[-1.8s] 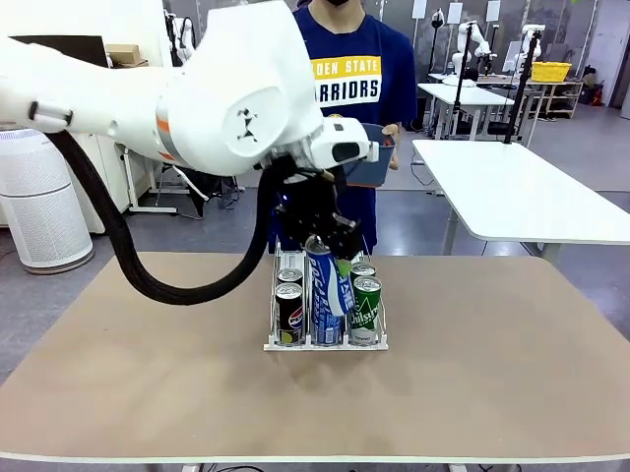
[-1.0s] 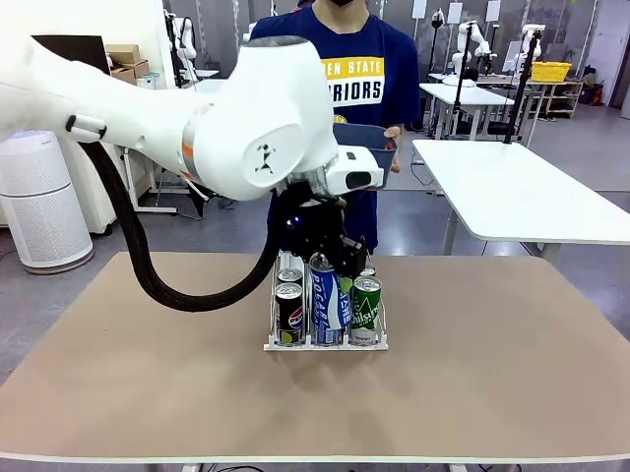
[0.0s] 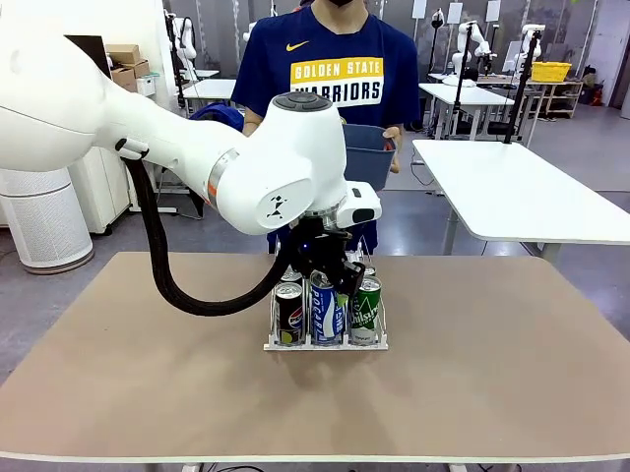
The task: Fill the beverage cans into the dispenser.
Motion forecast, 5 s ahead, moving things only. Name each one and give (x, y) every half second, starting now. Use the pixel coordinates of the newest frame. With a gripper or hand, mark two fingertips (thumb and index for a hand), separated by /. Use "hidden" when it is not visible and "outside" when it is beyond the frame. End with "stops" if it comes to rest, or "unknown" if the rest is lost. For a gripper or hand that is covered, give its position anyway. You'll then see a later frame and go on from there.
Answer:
blue Pocari Sweat can: (326, 308) hidden hidden hidden (323, 293) stops
hand on the left: outside (268, 126)/(264, 146) (270, 131)/(266, 151) (272, 134)/(267, 155) (272, 131)/(267, 154) (270, 127)/(268, 152) (268, 125)/(268, 152) (269, 129)/(272, 156) (274, 134)/(280, 161) (290, 136)/(299, 153) (306, 139)/(318, 146)
robot's left gripper: (343, 303)/(318, 291) (340, 297)/(315, 286) (341, 303)/(318, 293) (340, 310)/(318, 301) (348, 305)/(312, 292) (352, 282)/(313, 267) (352, 290)/(313, 275) (346, 264)/(308, 250) (258, 182)/(225, 167) (223, 85)/(190, 69) (224, 78)/(192, 62)

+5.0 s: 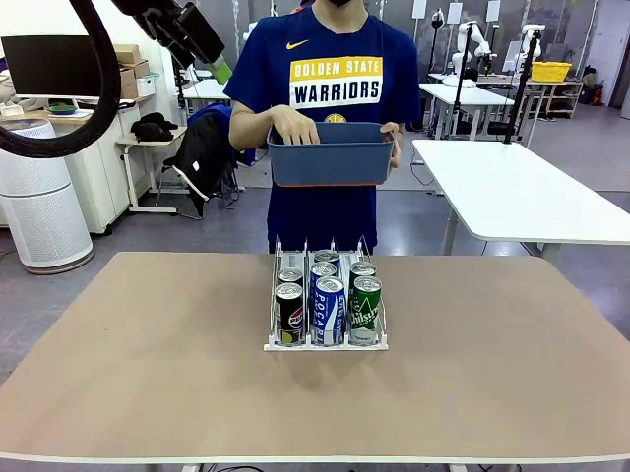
black Pepsi can: hidden hidden (298, 81) (271, 50) (242, 68) (218, 90) (215, 94) (219, 96) (223, 101) (224, 107) (223, 108)
blue-grey plastic bin: (332, 154) (334, 154) (336, 153) (335, 152) (330, 151) (318, 152) (307, 153) (317, 153) (329, 156) (333, 159) (333, 160)
hand on the left: (306, 139)/(318, 146) (303, 115)/(314, 125) (288, 84)/(292, 90) (265, 66)/(266, 67) (252, 81)/(241, 91) (242, 97)/(218, 116) (239, 100)/(215, 120) (244, 101)/(220, 122) (249, 104)/(225, 128) (251, 110)/(226, 133) (250, 111)/(225, 135)
hand on the right: (381, 129)/(396, 156) (383, 131)/(397, 158) (386, 131)/(399, 158) (386, 130)/(398, 157) (381, 129)/(394, 157) (370, 131)/(383, 159) (360, 132)/(372, 160) (368, 130)/(381, 159) (380, 132)/(394, 161) (384, 135)/(398, 163) (385, 135)/(398, 164)
robot's left gripper: (224, 78)/(192, 62) (225, 74)/(190, 61) (221, 36)/(185, 28) (215, 23)/(180, 18) (218, 24)/(183, 18) (217, 24)/(183, 18) (217, 24)/(183, 18) (217, 24)/(183, 18) (217, 24)/(183, 18) (222, 51)/(192, 42) (216, 80)/(193, 65)

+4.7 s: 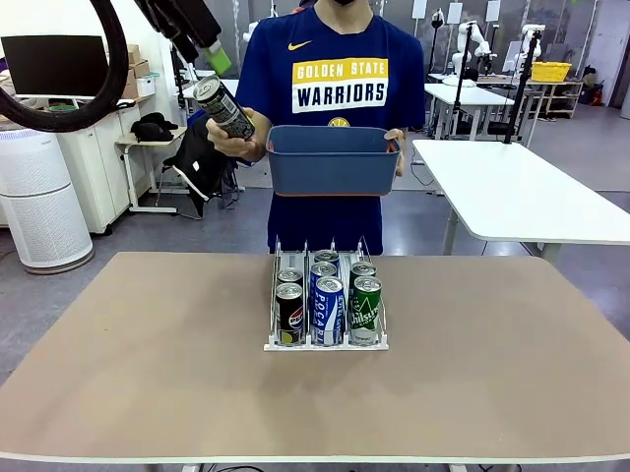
black Pepsi can: (224, 108) (222, 108) (220, 108) (218, 108) stops
hand on the left: (251, 111)/(226, 135) (249, 111)/(224, 135) (246, 111)/(221, 135) (244, 111)/(219, 135) stops
robot's left gripper: (223, 70)/(196, 59) (206, 85)/(185, 66) (204, 96)/(181, 77) (205, 99)/(180, 82) (209, 96)/(182, 82) (215, 104)/(190, 89) (218, 107)/(192, 92) (224, 108)/(198, 94) (226, 109)/(201, 96) (217, 120)/(208, 115) (212, 109)/(211, 109)

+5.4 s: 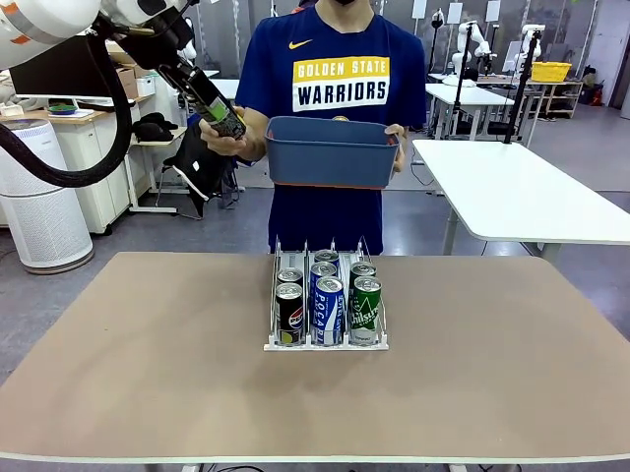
black Pepsi can: (215, 109) (215, 108) (215, 107) (215, 107) (215, 107) (215, 108) (216, 108) (216, 108) (222, 113) (255, 138) (276, 163)
hand on the left: (242, 109)/(218, 135) (242, 108)/(218, 133) (241, 107)/(218, 133) (241, 107)/(218, 133) (241, 107)/(218, 133) (239, 100)/(209, 143) (230, 101)/(196, 164) (229, 129)/(217, 177) (270, 124)/(266, 161) (272, 121)/(270, 159) (274, 122)/(272, 160)
robot's left gripper: (221, 115)/(206, 105) (220, 112)/(205, 103) (220, 112)/(205, 103) (220, 112)/(205, 103) (220, 113)/(205, 103) (221, 113)/(205, 103) (221, 113)/(205, 104) (221, 113)/(205, 104) (224, 115)/(208, 106) (268, 142)/(250, 134) (281, 161)/(264, 153)

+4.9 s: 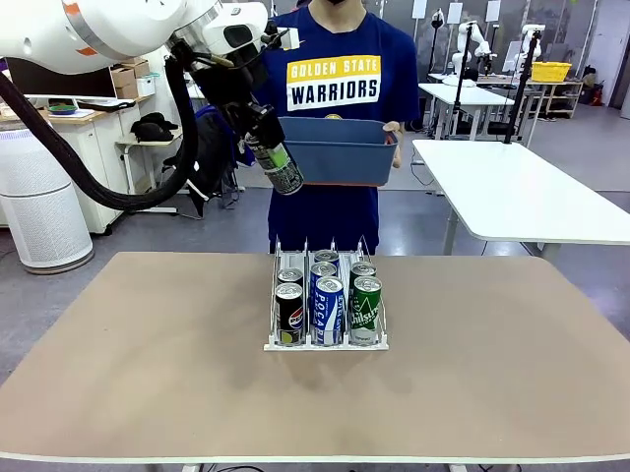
black Pepsi can: (276, 161) (276, 168) (288, 203) (296, 232) (299, 246) (298, 249) (303, 270) (304, 296) (301, 310) (298, 310) (292, 309)
robot's left gripper: (282, 162)/(265, 154) (280, 162)/(264, 154) (301, 204)/(280, 191) (313, 249)/(289, 233) (312, 253)/(289, 236) (313, 254)/(290, 237) (317, 276)/(292, 259) (319, 312)/(294, 295) (321, 314)/(296, 297) (312, 321)/(288, 302) (302, 326)/(279, 309)

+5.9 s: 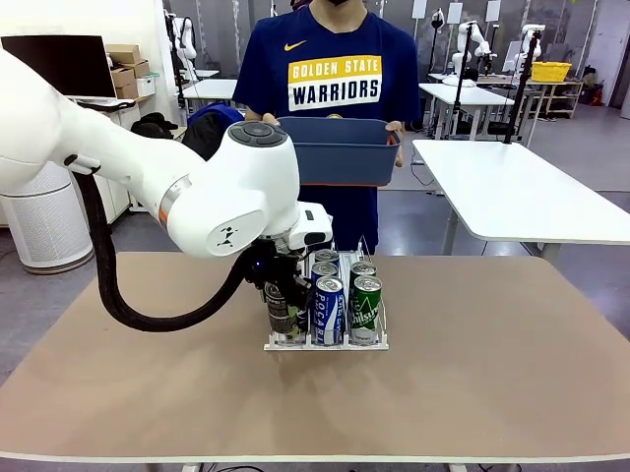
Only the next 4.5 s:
hand on the left: (279, 124)/(270, 146) (280, 124)/(270, 146) (281, 124)/(269, 147) (281, 124)/(269, 146) (281, 122)/(269, 146) outside outside outside outside (290, 129)/(282, 165)
hand on the right: (386, 127)/(399, 155) (386, 127)/(399, 155) (387, 128)/(400, 155) (387, 127)/(400, 154) (387, 126)/(400, 154) (387, 128)/(400, 155) (388, 128)/(401, 155) (388, 129)/(401, 155) (369, 125)/(378, 145) (349, 122)/(355, 134)
robot's left gripper: (293, 314)/(271, 300) (301, 307)/(278, 296) (303, 319)/(281, 308) (304, 319)/(282, 309) (310, 314)/(275, 298) (311, 305)/(273, 286) (311, 306)/(272, 287) (308, 292)/(269, 275) (225, 195)/(193, 177) (181, 79)/(157, 68)

